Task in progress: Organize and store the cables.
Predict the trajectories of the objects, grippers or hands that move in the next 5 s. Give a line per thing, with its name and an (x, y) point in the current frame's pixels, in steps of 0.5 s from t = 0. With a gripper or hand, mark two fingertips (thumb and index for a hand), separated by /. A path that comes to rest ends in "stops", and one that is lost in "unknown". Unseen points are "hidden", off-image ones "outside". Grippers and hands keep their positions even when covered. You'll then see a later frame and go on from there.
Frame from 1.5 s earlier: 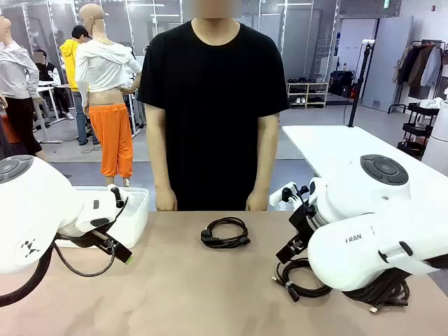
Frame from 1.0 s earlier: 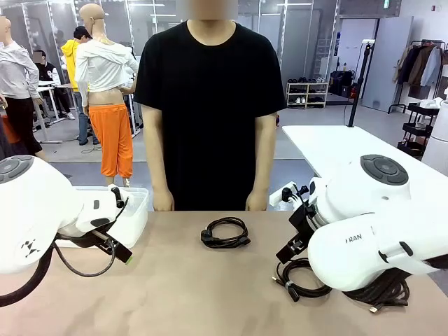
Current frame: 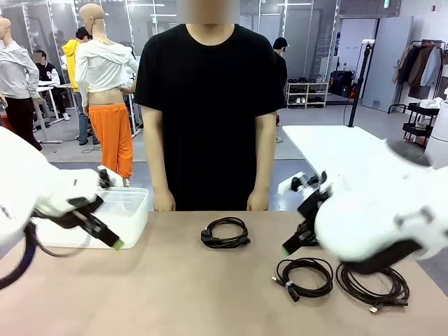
tightly coiled black power cable: (225, 233) (225, 233) (225, 233) (225, 233) (225, 233) (218, 223) (234, 191) (270, 171) (291, 157) (289, 154) (287, 151)
hand on the left: (174, 212)/(169, 221) (172, 212)/(168, 221) (171, 212)/(166, 221) (167, 212)/(163, 220) (160, 209)/(155, 215) (153, 207)/(151, 213) (166, 213)/(160, 223) (255, 195)/(252, 202) (315, 184)/(314, 188) (329, 183)/(331, 185) (344, 182)/(349, 182)
hand on the right: (248, 211)/(253, 220) (246, 211)/(251, 217) (244, 210)/(249, 215) (235, 212)/(239, 218) (225, 234)/(227, 246) (221, 225)/(230, 234) (236, 181)/(243, 190) (267, 162)/(273, 172) (286, 151)/(292, 160) (288, 150)/(292, 158) (291, 149)/(293, 157)
robot's left gripper: (120, 246)/(101, 230) (44, 209)/(38, 197) outside outside stops
robot's right gripper: (307, 235)/(285, 251) (372, 206)/(364, 221) outside outside outside outside outside outside outside outside outside

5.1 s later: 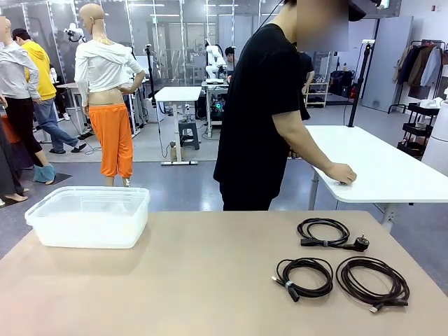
tightly coiled black power cable: (287, 150) (289, 152) (292, 153) (293, 155) (288, 158) (284, 162) (274, 163) (246, 155) (245, 151) (252, 148) (252, 148)
dark rolled cable tie: (342, 183) hidden hidden hidden hidden hidden hidden (244, 141) (245, 143) (251, 144) (251, 141)
hand on the left: (347, 181)/(352, 181) (342, 183)/(348, 186) (336, 185)/(345, 190) (326, 187)/(335, 195) (295, 192)/(300, 199) (264, 197)/(265, 203) (240, 191)/(238, 196) (242, 141)/(246, 145) (241, 140)/(246, 145) (246, 141)/(252, 146) (247, 138)/(250, 143)
hand on the right: (291, 149)/(293, 157) (293, 148)/(294, 156) (296, 147)/(295, 154) (296, 146)/(295, 154) (291, 150)/(292, 158) (285, 154)/(289, 163) (275, 155)/(282, 163) (249, 144)/(255, 149) (246, 139)/(252, 143) (255, 139)/(260, 143) (255, 135)/(258, 142)
robot's right gripper: outside outside (398, 167)/(389, 184) (360, 186)/(353, 203) (344, 204)/(340, 222) (345, 204)/(341, 222) (342, 208)/(342, 227) (329, 222)/(333, 241) (326, 229)/(330, 247) (325, 244)/(325, 246) (325, 242)/(325, 244)

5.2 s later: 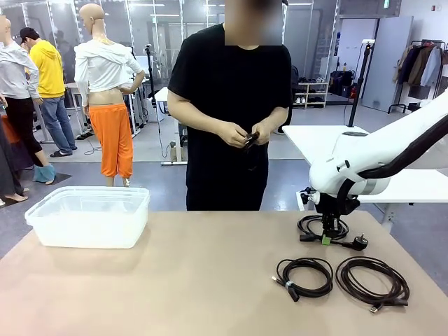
tightly coiled black power cable: (251, 149) (234, 150) (228, 154) (225, 154) (225, 150) (224, 145) (225, 143) (225, 142) (225, 144) stops
black power cable with protruding plug: (329, 232) (330, 220) (298, 215) (263, 222) (229, 240) (215, 258) stops
dark rolled cable tie: (249, 139) (227, 140) (223, 140) hidden hidden (218, 125) (217, 119) (218, 118) (221, 122) (223, 127) (225, 131)
hand on the left: (246, 135)/(248, 141) (227, 136)/(224, 144) (221, 136)/(222, 143) (218, 134)/(220, 140) (217, 130)/(219, 135) (216, 126)/(219, 132) (216, 120)/(221, 126) (217, 119)/(222, 125) (219, 122)/(222, 128) (221, 125)/(223, 131) (223, 128)/(224, 134)
hand on the right: (253, 133)/(256, 141) (235, 134)/(237, 141) (226, 135)/(230, 145) (222, 133)/(226, 143) (223, 130)/(226, 137) (221, 126)/(223, 131) (222, 123)/(221, 129) (223, 123)/(221, 129) (224, 124)/(221, 131) (225, 125)/(223, 132) (225, 127)/(226, 132)
robot's left gripper: outside outside outside outside outside outside outside outside (15, 214)/(14, 193) (93, 241)/(95, 210) (139, 280)/(139, 247)
robot's right gripper: (325, 240)/(326, 243) (328, 222)/(328, 225) (303, 214)/(304, 217) (259, 219)/(261, 223) (225, 244)/(227, 248) (214, 268)/(214, 272) (212, 264)/(214, 275) (219, 245)/(221, 264) (269, 218)/(269, 237) (350, 232)/(354, 253) (427, 243)/(436, 269)

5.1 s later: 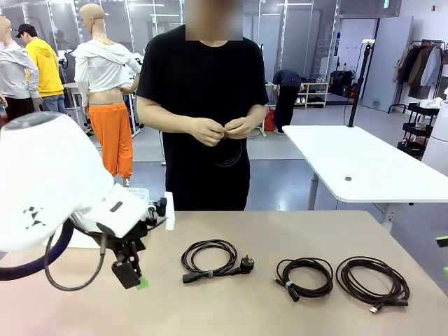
tightly coiled black power cable: (226, 146) (227, 149) (227, 151) (228, 152) (229, 154) (235, 154) (251, 156) (256, 164) (251, 174) (258, 180) (262, 186)
black power cable with protruding plug: (214, 261) (214, 261) (214, 261) (214, 261) (214, 261) (214, 261) (214, 261) (214, 262) (214, 264) (214, 259) (201, 236)
dark rolled cable tie: (225, 132) (226, 135) (223, 137) hidden hidden (234, 142) hidden hidden hidden hidden hidden
hand on the left: (223, 129)/(224, 134) (225, 135)/(225, 140) (222, 135)/(225, 142) (222, 136)/(225, 142) (221, 136)/(225, 142) (233, 139)/(232, 146) (249, 149)/(247, 156) (252, 160)/(249, 170) (246, 171)/(242, 186) (251, 180)/(248, 193) (252, 188)/(249, 199)
hand on the right: (225, 127)/(226, 133) (227, 131)/(228, 136) (225, 133)/(225, 138) (227, 133)/(227, 138) (229, 133)/(228, 138) (235, 137)/(236, 143) (254, 147)/(257, 154) (262, 159)/(266, 166) (261, 171)/(266, 176) (271, 176)/(274, 185) (273, 181)/(280, 188)
robot's left gripper: (143, 284)/(143, 250) (151, 291)/(153, 255) (150, 290)/(152, 254) (183, 290)/(184, 257) (210, 277)/(206, 248) (215, 281)/(214, 254) (210, 287)/(210, 262) (211, 288)/(211, 271) (212, 283)/(212, 278) (213, 280)/(213, 275) (194, 237)/(195, 232)
robot's right gripper: (441, 246)/outside outside outside stops

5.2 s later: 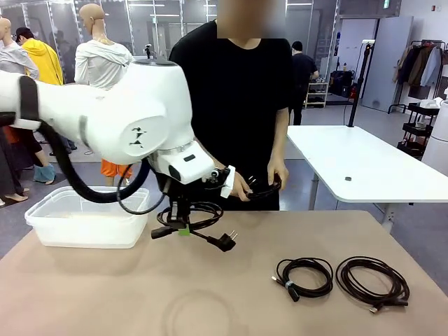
tightly coiled black power cable: (262, 188) (265, 206) (276, 228) (286, 235) stops
black power cable with protruding plug: (193, 223) (194, 227) (157, 202) (106, 178) (95, 187) (97, 201) (94, 214) stops
large coiled black USB cable: (372, 283) (372, 283) (372, 283) (372, 283) (372, 283) (372, 283) (372, 283) (372, 283) (370, 276) (356, 230) (295, 200)
dark rolled cable tie: hidden (249, 209) (257, 227) (266, 234) stops
hand on the left: (251, 192)/(248, 201) (252, 203)/(245, 212) (262, 222)/(253, 230) (265, 224)/(256, 231) (247, 218)/(239, 223) (215, 213)/(209, 221) (206, 213)/(200, 221) (205, 207)/(201, 211) (214, 192)/(211, 196) (216, 197)/(212, 201) (198, 207)/(194, 211)
hand on the right: (270, 183)/(281, 188) (279, 185)/(283, 194) (286, 186)/(286, 195) (283, 186)/(283, 194) (278, 187)/(278, 194) (274, 187)/(276, 192) (278, 194)/(279, 201) (332, 216)/(345, 223) (346, 251)/(357, 260) (326, 217)/(339, 223) (278, 187)/(287, 193)
robot's left gripper: (184, 234)/(186, 228) (186, 237)/(188, 231) (153, 210)/(156, 205) (94, 181)/(97, 177) (84, 197)/(87, 193) (87, 212)/(94, 200) (81, 212)/(92, 197) (81, 219)/(91, 201) (82, 216)/(92, 198) (79, 211)/(89, 194) (40, 216)/(48, 200)

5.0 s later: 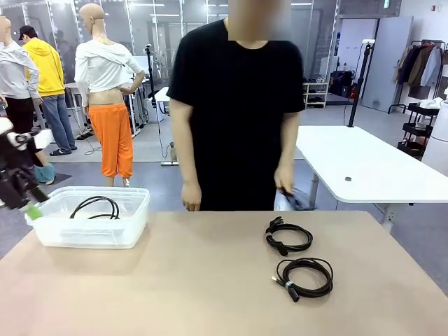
large coiled black USB cable: (295, 200) (246, 169) (252, 150) (273, 134) (290, 128) (289, 129) stops
hand on the left: (198, 207)/(194, 211) (217, 194)/(213, 200) (240, 142)/(237, 162) (274, 131)/(278, 139) (293, 126)/(293, 135) (299, 129)/(301, 135) (299, 128)/(301, 133) (299, 126)/(301, 132) (299, 126)/(300, 132) (298, 126)/(299, 132) (300, 129)/(303, 136)
hand on the right: (278, 187)/(287, 193) (257, 145)/(254, 154) (258, 132)/(261, 143) (275, 125)/(282, 136) (295, 123)/(304, 129) (298, 123)/(303, 128) (299, 123)/(304, 128) (300, 123)/(305, 129) (299, 124)/(305, 129) stops
robot's left gripper: (40, 216)/(48, 200) (17, 240)/(16, 221) (20, 230)/(19, 209) stops
robot's right gripper: outside outside outside outside (361, 203)/(363, 223) (296, 219)/(289, 234) (282, 222)/(272, 237) (287, 230)/(275, 243) (281, 235)/(259, 235) (276, 233)/(252, 235) (276, 243)/(261, 246)

